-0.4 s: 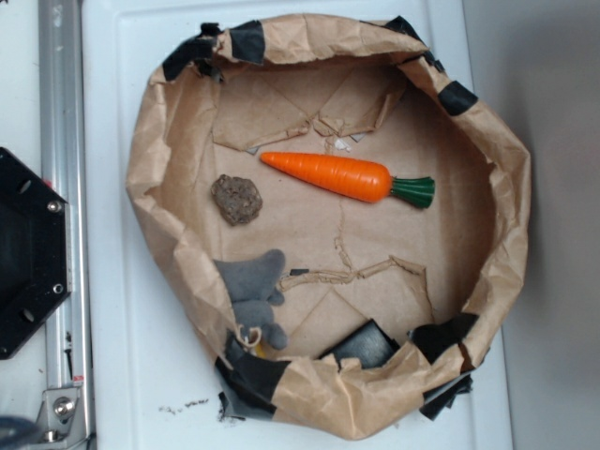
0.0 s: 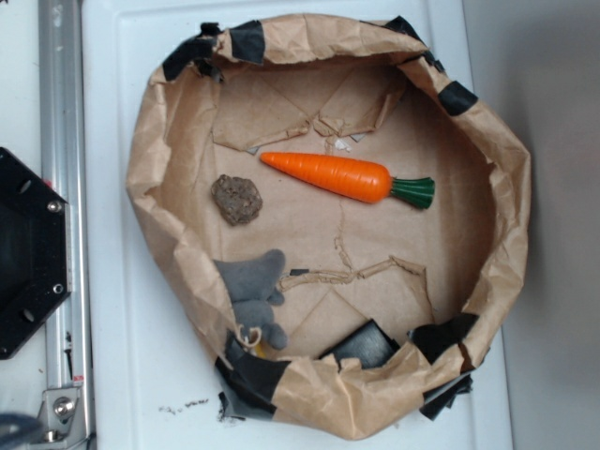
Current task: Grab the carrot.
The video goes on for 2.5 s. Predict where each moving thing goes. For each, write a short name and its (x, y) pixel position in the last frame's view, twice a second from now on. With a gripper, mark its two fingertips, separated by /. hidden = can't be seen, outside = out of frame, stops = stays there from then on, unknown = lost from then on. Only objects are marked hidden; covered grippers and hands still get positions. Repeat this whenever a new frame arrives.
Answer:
robot's right gripper: outside (244, 149)/(251, 269) (248, 149)/(254, 269) (337, 160)/(331, 248) (377, 159)/(365, 237) (377, 132)/(372, 191)

